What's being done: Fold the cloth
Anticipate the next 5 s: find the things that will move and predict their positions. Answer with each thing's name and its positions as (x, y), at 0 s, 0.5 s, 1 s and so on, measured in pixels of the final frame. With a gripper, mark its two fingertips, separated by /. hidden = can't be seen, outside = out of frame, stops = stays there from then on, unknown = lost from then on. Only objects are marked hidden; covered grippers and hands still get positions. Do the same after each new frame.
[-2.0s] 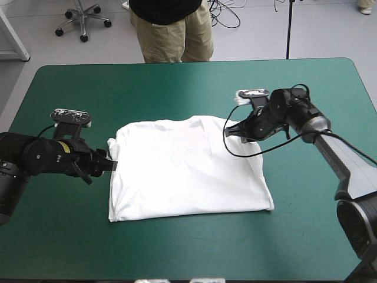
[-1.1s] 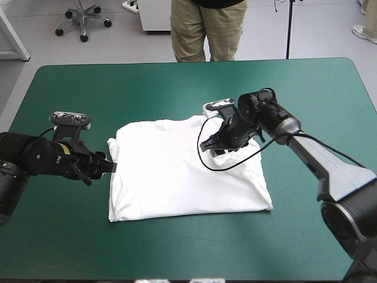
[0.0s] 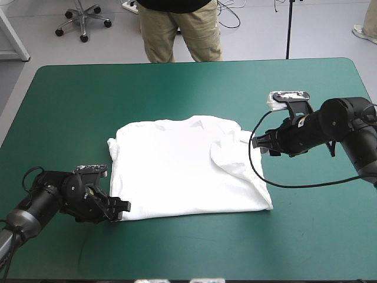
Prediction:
white T-shirt: (187, 169) (187, 169) (186, 169) (186, 169) (185, 165) (186, 149) (186, 139) stops
left gripper: (117, 212)/(115, 221) (115, 215)/(114, 220) (114, 216)/(112, 219) (114, 216)/(112, 219) (115, 206)/(114, 208) (121, 157)/(120, 160) (128, 126)/(126, 129) (136, 123)/(133, 129) (132, 110)/(127, 123) (158, 114)/(151, 126) (179, 133)/(175, 140)
right gripper: (269, 137)/(272, 154) (263, 155)/(267, 173) (259, 180)/(263, 196) (256, 203)/(258, 212) (253, 197)/(254, 200) (258, 153)/(259, 156) (256, 125)/(258, 128) (247, 121)/(249, 129) (254, 111)/(256, 125) (261, 105)/(264, 120) (260, 108)/(263, 123)

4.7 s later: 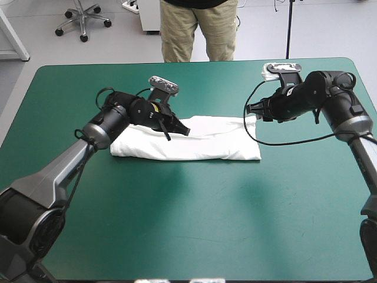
white T-shirt: (186, 139) (186, 139) (186, 139) (186, 138) (186, 134) (180, 132) (172, 133) (163, 134) (161, 137) stops
left gripper: (175, 120)/(168, 131) (182, 140)/(179, 145) (183, 143)/(181, 147) (183, 143)/(181, 147) (183, 143)/(181, 147) (160, 139)/(158, 143) (124, 133)/(122, 138) (89, 127)/(87, 133) stops
right gripper: (262, 105)/(266, 121) (259, 109)/(262, 124) (246, 123)/(249, 139) (238, 132)/(239, 141) (233, 125)/(234, 129) (215, 121)/(216, 125) (188, 124)/(190, 128) (163, 127)/(165, 130) (153, 126)/(159, 134) (175, 125)/(182, 135) (193, 125)/(199, 136)

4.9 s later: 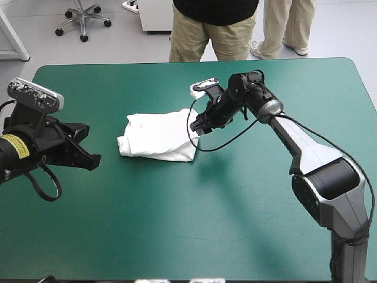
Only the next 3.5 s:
white T-shirt: (160, 136) (160, 136) (161, 136) (191, 134) (238, 139) (300, 153) (330, 161) (334, 163)
right gripper: (195, 124)/(201, 135) (187, 127)/(193, 138) (187, 137)/(190, 142) (218, 133)/(220, 137) (266, 141)/(268, 144) (328, 160)/(329, 164) (353, 166)/(352, 174) (352, 163)/(350, 176)

